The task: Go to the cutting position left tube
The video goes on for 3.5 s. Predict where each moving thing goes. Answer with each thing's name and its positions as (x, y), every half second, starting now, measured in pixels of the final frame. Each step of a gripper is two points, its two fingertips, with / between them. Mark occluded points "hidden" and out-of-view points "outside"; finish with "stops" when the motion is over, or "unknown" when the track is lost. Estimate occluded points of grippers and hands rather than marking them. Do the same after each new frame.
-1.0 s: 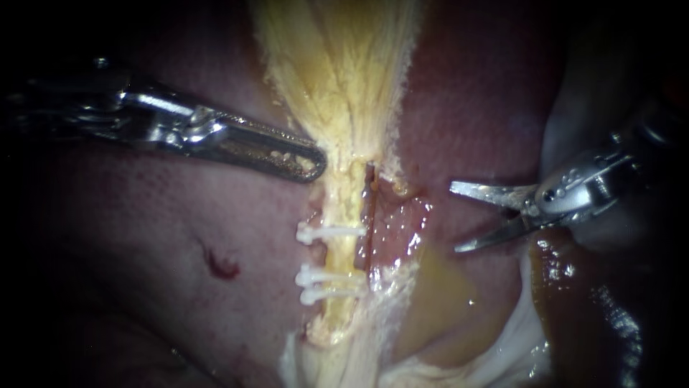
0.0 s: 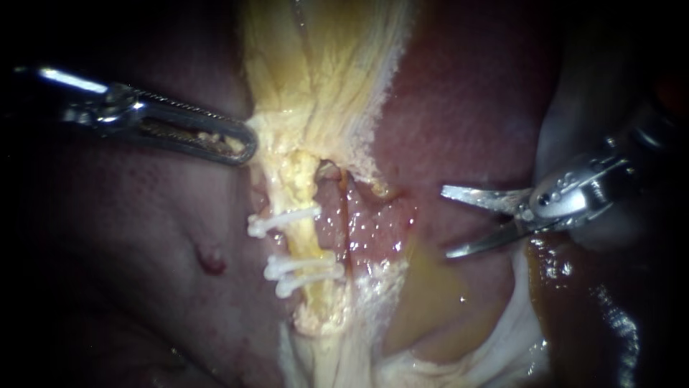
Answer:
left gripper: (256, 143)/(253, 138) (264, 150)/(261, 144) (267, 152)/(264, 147) (269, 152)/(266, 147) (273, 153)/(270, 148) stops
right gripper: (442, 191)/(446, 255) (374, 214)/(376, 279) (329, 220)/(331, 279) (323, 218)/(324, 274) (308, 231)/(297, 285) (273, 238)/(266, 293) (250, 244)/(255, 300) (234, 254)/(244, 313)

